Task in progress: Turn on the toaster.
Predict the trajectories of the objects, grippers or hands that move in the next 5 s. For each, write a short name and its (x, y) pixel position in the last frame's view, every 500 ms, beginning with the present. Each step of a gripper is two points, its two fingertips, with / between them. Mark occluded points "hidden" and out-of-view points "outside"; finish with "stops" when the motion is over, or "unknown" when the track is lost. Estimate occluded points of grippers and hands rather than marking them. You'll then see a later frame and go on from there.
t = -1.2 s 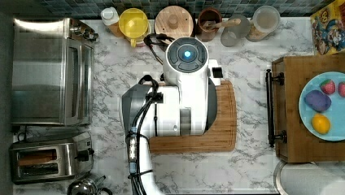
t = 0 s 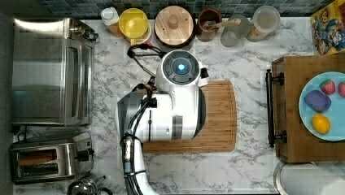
robot gripper: (176, 86)/(182, 85) (140, 103)/(144, 101) (106, 120)/(109, 118) (94, 132)/(98, 129) (90, 143)/(93, 141) (84, 155)/(87, 153) (81, 154)/(84, 152) (82, 151)/(85, 148) (84, 152)/(87, 149) (84, 150)/(87, 148) (84, 153)/(87, 151)

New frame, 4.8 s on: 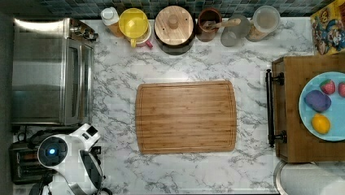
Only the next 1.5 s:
robot gripper: (85, 149)/(88, 147) (84, 157)/(86, 155) stops

